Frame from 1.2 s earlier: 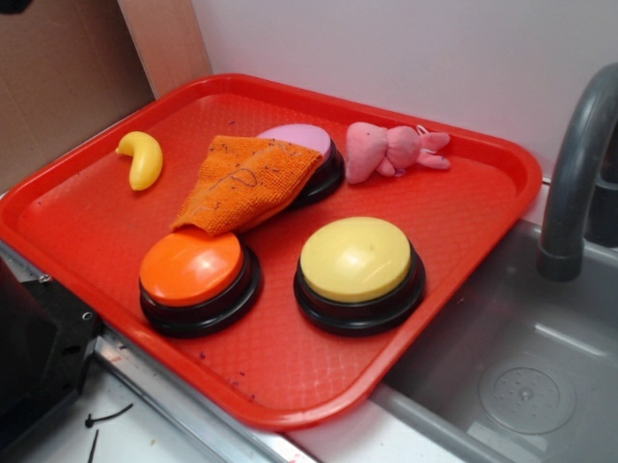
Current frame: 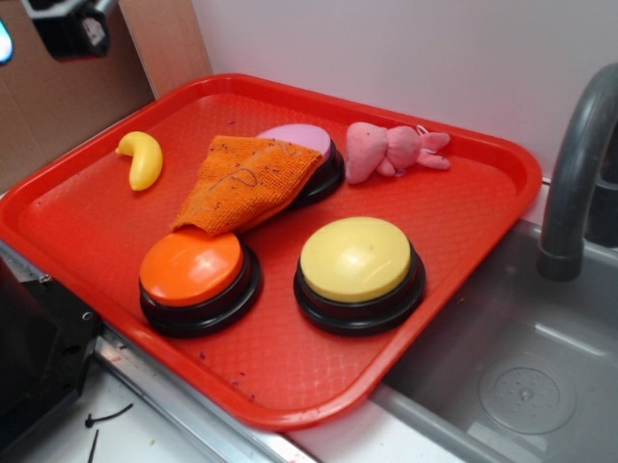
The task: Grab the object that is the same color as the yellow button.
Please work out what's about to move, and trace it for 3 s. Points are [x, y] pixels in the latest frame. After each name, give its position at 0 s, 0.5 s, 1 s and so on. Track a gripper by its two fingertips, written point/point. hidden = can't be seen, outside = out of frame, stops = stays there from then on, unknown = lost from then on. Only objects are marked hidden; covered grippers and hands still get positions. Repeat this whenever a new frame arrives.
yellow toy banana: [143, 159] [143, 159] [143, 159] [143, 159] [139, 155] [129, 130] [118, 79]
robot's right gripper: [4, 57]/[84, 51] [53, 120]/[131, 103] [87, 152]/[155, 132] [126, 177]/[187, 157] [136, 174]/[180, 161] [131, 149]/[172, 149] [121, 41]/[161, 44]

